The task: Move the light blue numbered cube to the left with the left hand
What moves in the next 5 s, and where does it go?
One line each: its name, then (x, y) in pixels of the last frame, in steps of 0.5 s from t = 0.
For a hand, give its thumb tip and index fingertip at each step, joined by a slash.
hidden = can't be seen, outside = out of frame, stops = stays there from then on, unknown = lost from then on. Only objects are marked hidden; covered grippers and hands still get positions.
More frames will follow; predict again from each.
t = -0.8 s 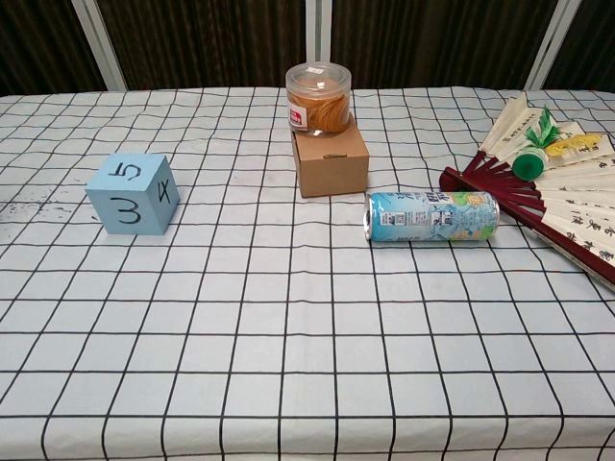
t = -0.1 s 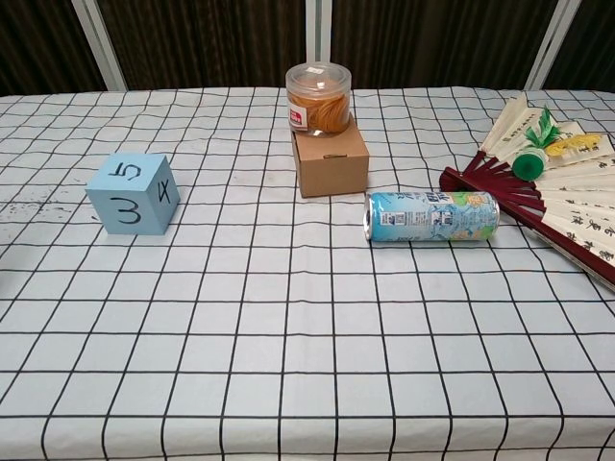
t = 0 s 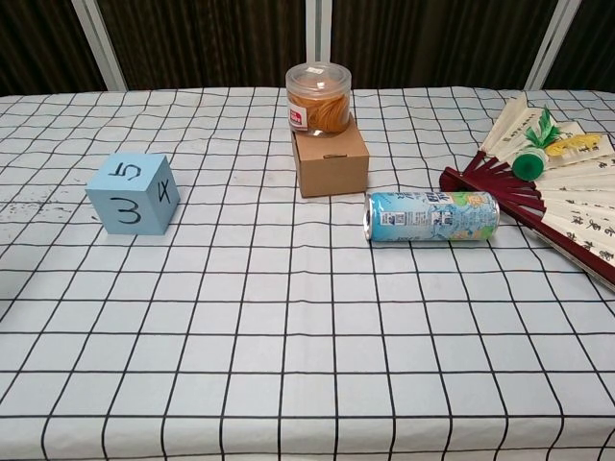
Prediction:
light blue numbered cube: (135, 193) (135, 193) (135, 193) (135, 192) (140, 187) (147, 181) (150, 177) (134, 166) (119, 160) (100, 158) (93, 160)
left robot hand: outside (40, 279)/(117, 239) (53, 263)/(126, 226) (69, 240)/(143, 210) (87, 213)/(158, 193) (107, 188)/(170, 181) (122, 173)/(177, 174) (114, 148)/(164, 154) (104, 132)/(149, 137) (70, 122)/(112, 124) (50, 106)/(98, 105)

